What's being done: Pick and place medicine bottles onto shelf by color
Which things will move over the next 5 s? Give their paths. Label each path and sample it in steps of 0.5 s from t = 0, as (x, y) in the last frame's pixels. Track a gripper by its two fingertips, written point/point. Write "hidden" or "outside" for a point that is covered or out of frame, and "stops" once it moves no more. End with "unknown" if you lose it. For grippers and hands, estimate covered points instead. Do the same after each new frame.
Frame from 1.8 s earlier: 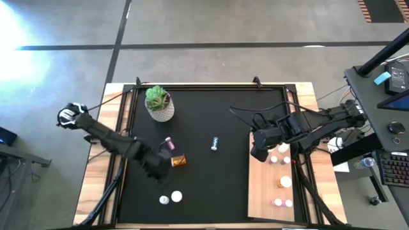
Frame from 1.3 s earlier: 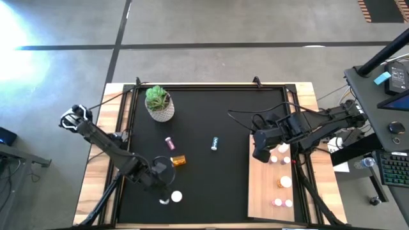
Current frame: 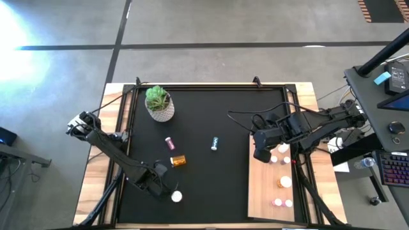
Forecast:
left gripper: (160, 200)/(169, 195) (177, 177)/(185, 172) (192, 158)/(199, 153) (197, 155)/(203, 150) (197, 155)/(204, 150) (197, 157)/(206, 149) (192, 161)/(199, 149) (187, 165)/(193, 152) stops
right gripper: (259, 148)/(261, 136) (260, 148)/(261, 136) (260, 148)/(261, 136) (260, 148)/(261, 136) (260, 148)/(261, 136) (260, 147)/(261, 136) (259, 147)/(260, 135) (252, 145)/(253, 134) (228, 145)/(228, 132) (211, 150)/(211, 138) (202, 156)/(202, 143)

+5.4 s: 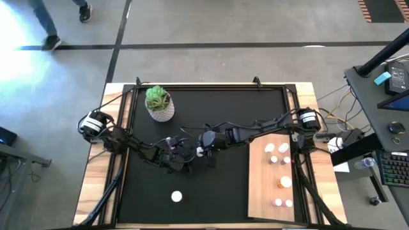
white medicine bottle: (199, 152) (199, 152) (212, 150) (224, 147) (237, 146) (247, 146) (258, 146) stops
left gripper: (184, 165)/(190, 152) (185, 164)/(191, 151) (187, 163)/(193, 150) (189, 162)/(195, 149) (193, 161)/(198, 147) (200, 159)/(201, 147) (208, 157)/(205, 146) (209, 157)/(206, 146) (210, 156)/(206, 146) (214, 157)/(210, 146) (208, 157)/(213, 144)
right gripper: (200, 157)/(200, 145) (199, 156)/(199, 148) (212, 154)/(212, 145) (224, 151)/(224, 143) (237, 149)/(237, 141) (247, 149)/(247, 141) (258, 149)/(258, 141) (257, 149)/(258, 141) (256, 151)/(258, 140) (252, 144)/(258, 134) (250, 141)/(253, 130)

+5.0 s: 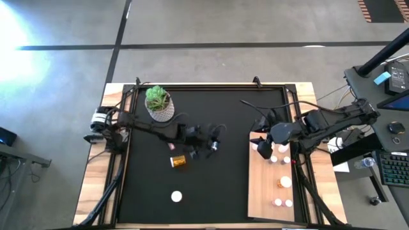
blue medicine bottle: (215, 144) (215, 144) (222, 145) (220, 146) (220, 146) (220, 146) (222, 145) (230, 140) (236, 136) stops
left gripper: (208, 157)/(213, 144) (206, 148)/(217, 144) (212, 146)/(224, 143) (214, 148)/(224, 146) (215, 148)/(223, 144) (216, 149)/(221, 143) (219, 148)/(221, 142) (229, 143)/(229, 137) (234, 141)/(233, 134) stops
right gripper: (250, 141)/(253, 130) (249, 144)/(252, 133) (249, 142)/(254, 132) (251, 142)/(256, 132) (251, 142)/(256, 132) (251, 142)/(256, 132) (251, 142)/(255, 132) (249, 141)/(253, 131) (246, 141)/(247, 130) (242, 143)/(242, 130) (241, 141)/(241, 128)

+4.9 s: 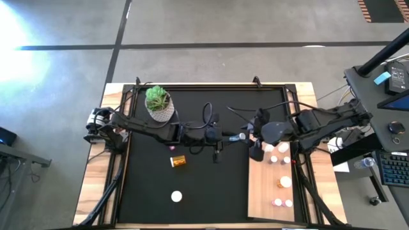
blue medicine bottle: (237, 137) (237, 137) (240, 136) (247, 143) (255, 154) (259, 160) (258, 160) hidden hidden hidden hidden
left gripper: (236, 141)/(235, 134) (236, 141)/(235, 133) (237, 143)/(236, 133) (236, 145)/(234, 134) (233, 147)/(230, 135) (231, 148)/(229, 136) (231, 148)/(229, 136) (231, 148)/(228, 136) (231, 148)/(228, 137) (230, 149)/(228, 137) (224, 153)/(222, 141)
right gripper: (241, 141)/(241, 128) (241, 140)/(242, 130) (244, 139)/(245, 131) (249, 146)/(251, 138) (256, 157)/(257, 150) (258, 163)/(259, 156) (258, 164)/(259, 157) (258, 164)/(259, 157) (257, 164)/(259, 156) (257, 165)/(258, 155) (256, 165)/(257, 153)

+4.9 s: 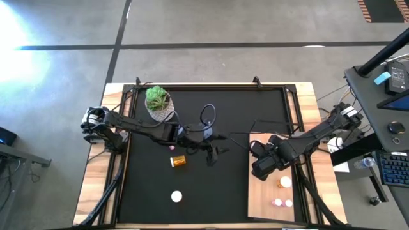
amber medicine bottle: (178, 161) (178, 161) hidden hidden (190, 162) (191, 162) (192, 158) hidden hidden (191, 151) (191, 150)
left gripper: (230, 149)/(228, 138) (203, 165)/(202, 153) (182, 171)/(185, 158) (179, 168)/(187, 158) (183, 163)/(194, 161) (185, 161)/(197, 161) (186, 156)/(197, 157) (186, 153)/(196, 154) (185, 153)/(196, 154) (185, 151)/(196, 151) (186, 151)/(196, 149)

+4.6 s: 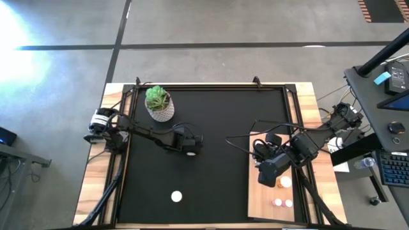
amber medicine bottle: (191, 151) (191, 150) (192, 149) (193, 149) (194, 151) (201, 148) (216, 141) stops
left gripper: (185, 150)/(196, 151) (187, 151)/(196, 149) (188, 152)/(196, 147) (190, 153)/(197, 147) (190, 153)/(198, 147) (198, 152)/(202, 144) (215, 148)/(212, 138) (216, 150)/(213, 139) stops
right gripper: (254, 167)/(253, 155) (255, 166)/(254, 154) (256, 166)/(254, 154) (256, 165)/(254, 152) (256, 165)/(254, 152) (254, 164)/(252, 151) (246, 160)/(245, 147) (235, 152)/(235, 138) (230, 151)/(230, 137) (224, 150)/(226, 136) (221, 149)/(223, 135)

